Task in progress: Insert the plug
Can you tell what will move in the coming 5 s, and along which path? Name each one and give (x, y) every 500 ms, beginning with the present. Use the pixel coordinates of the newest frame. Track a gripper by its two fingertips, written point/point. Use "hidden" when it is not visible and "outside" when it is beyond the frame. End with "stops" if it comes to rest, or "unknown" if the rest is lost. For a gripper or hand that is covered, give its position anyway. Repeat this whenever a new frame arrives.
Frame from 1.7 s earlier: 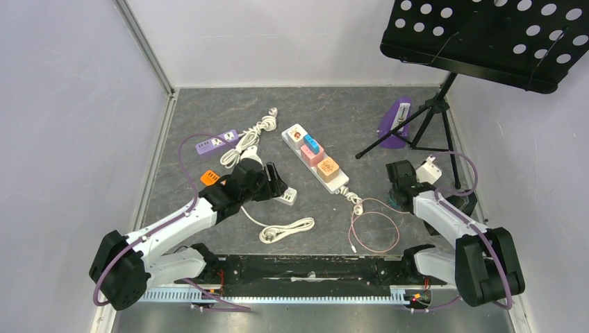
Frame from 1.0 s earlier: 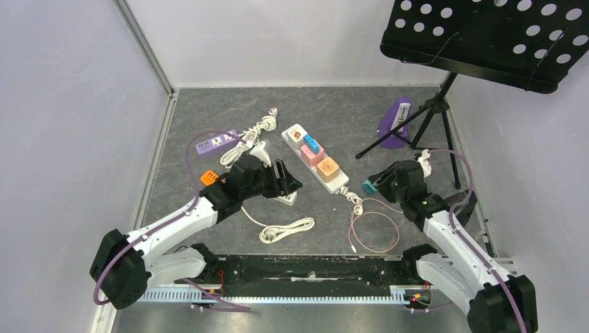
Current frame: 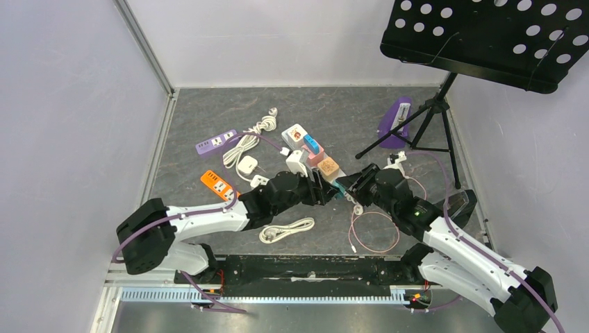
teal plug adapter: (340, 189) (341, 190) (334, 183) (323, 181) (318, 181) (309, 176) (290, 175) (265, 178) (258, 176) (259, 177) hidden
robot's left gripper: (324, 187)/(338, 188) (333, 186)/(339, 187) (327, 182)/(331, 182) (316, 183)/(318, 185) (313, 180)/(314, 183) (305, 168)/(311, 174) (236, 157)/(253, 155) (213, 163)/(231, 160) stops
robot's right gripper: (339, 180)/(344, 186) (338, 179)/(343, 185) (330, 174)/(344, 180) (319, 181)/(326, 173) (318, 184)/(321, 176) (316, 180)/(316, 177) (290, 177)/(293, 173) (265, 177)/(268, 173) stops

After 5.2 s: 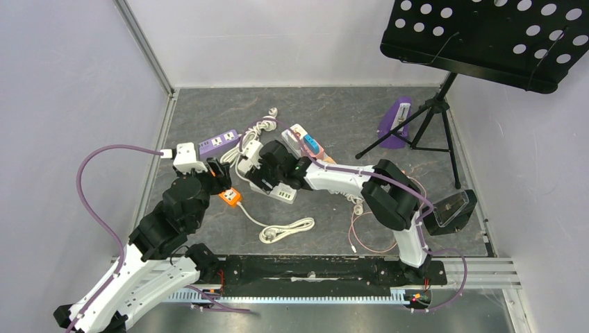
pink charger plug: hidden hidden hidden hidden (398, 174) (397, 172) (389, 170) (363, 171) (326, 178) (307, 180) (304, 179)
thin pink cable: (375, 226) (375, 226) (375, 226) (375, 226) (375, 226) (375, 226) (374, 227) (369, 228) (362, 227) stops
robot's left gripper: (209, 165)/(228, 162) (216, 167)/(234, 166) (222, 170)/(240, 169) (226, 171)/(244, 171) (228, 171)/(245, 171) (228, 170)/(245, 169) (233, 172)/(250, 172) (273, 185)/(286, 187) (289, 178)/(299, 177) (296, 180)/(304, 178) (301, 181)/(302, 180)
robot's right gripper: (260, 182)/(271, 165) (300, 140)/(324, 130) (382, 162)/(400, 170) (397, 171)/(412, 184) (397, 164)/(411, 178) (396, 163)/(408, 174) (391, 170)/(401, 176) (355, 162)/(365, 163) (316, 182)/(323, 175) (300, 189)/(307, 179) (300, 187)/(306, 177)

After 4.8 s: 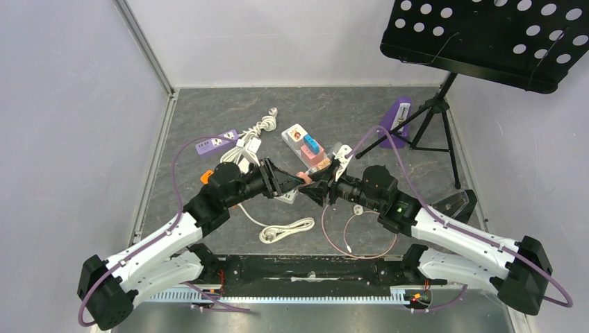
pink charger plug: (305, 178) (302, 179) (296, 175) (295, 177) (293, 182) (293, 185) (289, 182) (284, 185) (278, 184) (272, 176) (272, 177)
robot's left gripper: (299, 181)/(304, 180) (299, 180)/(301, 180) (292, 174)/(295, 176) (293, 178)/(295, 180) (293, 182)/(294, 185) (293, 182)/(296, 187) (264, 169)/(277, 173) (214, 165)/(232, 163) (218, 166)/(236, 163) stops
robot's right gripper: (300, 187)/(306, 177) (297, 191)/(309, 173) (297, 195)/(302, 182) (293, 187)/(298, 177) (296, 182)/(297, 177) (296, 184)/(297, 179) (294, 181)/(296, 175) (283, 185)/(287, 180) (276, 184)/(280, 178) (269, 177)/(273, 170) (271, 179)/(275, 173)

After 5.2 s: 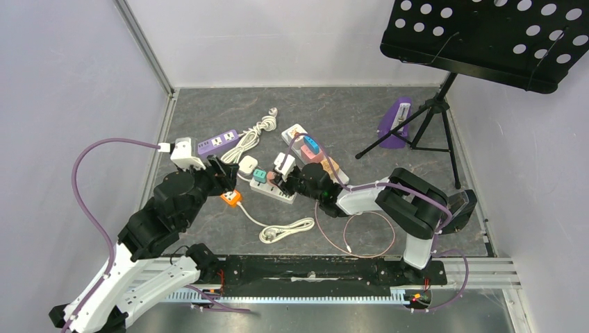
teal plug adapter: (260, 176) (260, 176) (260, 176) (262, 176) (264, 177) (263, 177) (265, 177) (270, 179) (276, 183) stops
pink charger plug: (272, 177) (271, 177) (271, 177) (273, 179) (276, 181) (275, 180) (277, 181) (282, 184) (289, 188) stops
small white power strip: (273, 190) (273, 190) (273, 190) (275, 190) (277, 191) (276, 191) (278, 192) (282, 194) (289, 198) stops
robot's left gripper: (219, 166)/(237, 164) (219, 166)/(237, 164) (219, 167)/(238, 165) (219, 167)/(238, 165) (219, 167)/(238, 165) (221, 168)/(239, 166) (220, 168)/(239, 166) (223, 169)/(241, 168) (232, 170)/(252, 169) (239, 169)/(260, 167) (245, 164)/(266, 159)
robot's right gripper: (272, 178)/(276, 172) (270, 178)/(273, 172) (270, 178)/(273, 172) (274, 180)/(277, 174) (277, 182)/(279, 176) (276, 182)/(279, 176) (276, 182)/(280, 176) (284, 187)/(287, 181) (293, 203)/(300, 188) (289, 198)/(297, 177) (294, 195)/(306, 178)

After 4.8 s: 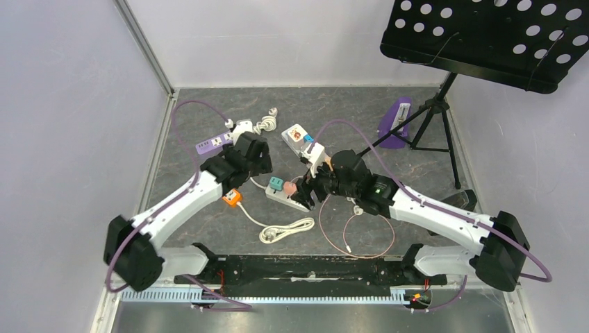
white square adapter: hidden (258, 166) (258, 166) (260, 165) (261, 158) (277, 155) (290, 176) (296, 193) (293, 188) (296, 186) (299, 183)
robot's left gripper: (243, 166)/(265, 162) (250, 160)/(269, 156) (251, 166)/(269, 163) (254, 168)/(268, 165) (255, 161)/(267, 159) (267, 153)/(279, 155) (296, 184)/(303, 196) (297, 188)/(302, 203) (287, 177)/(296, 196) (292, 169)/(299, 179) (298, 173)/(301, 182)
robot's right gripper: (292, 196)/(303, 177) (300, 197)/(314, 181) (300, 196)/(315, 180) (300, 195)/(315, 180) (301, 194)/(316, 179) (299, 183)/(316, 168) (304, 180)/(320, 164) (300, 189)/(308, 179) (297, 181)/(298, 180) (305, 169)/(306, 166) (306, 171)/(306, 168)

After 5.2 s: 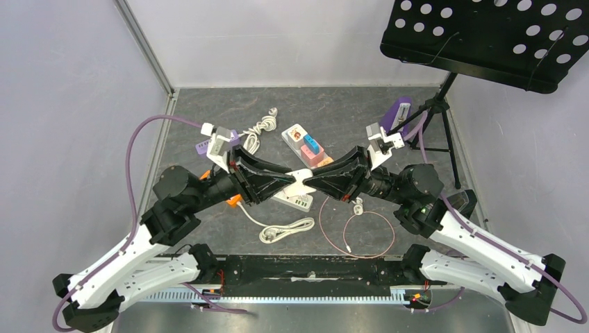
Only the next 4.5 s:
white square adapter: (300, 182) (299, 186) (299, 190) (301, 193) (297, 200) (298, 202) (298, 201) (298, 201) (296, 197) (289, 191)
robot's left gripper: (292, 170)/(294, 176) (297, 176)/(298, 183) (298, 186)/(298, 188) (301, 187)/(302, 189) (296, 198)/(296, 201) (298, 200)/(298, 203) (300, 197)/(300, 200) (299, 197)/(299, 200) (299, 197)/(299, 200) (264, 165)/(278, 186)
robot's right gripper: (304, 177)/(305, 174) (304, 180)/(304, 177) (298, 196)/(299, 182) (300, 205)/(301, 188) (303, 213)/(302, 187) (297, 212)/(295, 193) (294, 207)/(293, 200) (294, 209)/(294, 200) (294, 208)/(294, 202) (291, 200)/(291, 195)

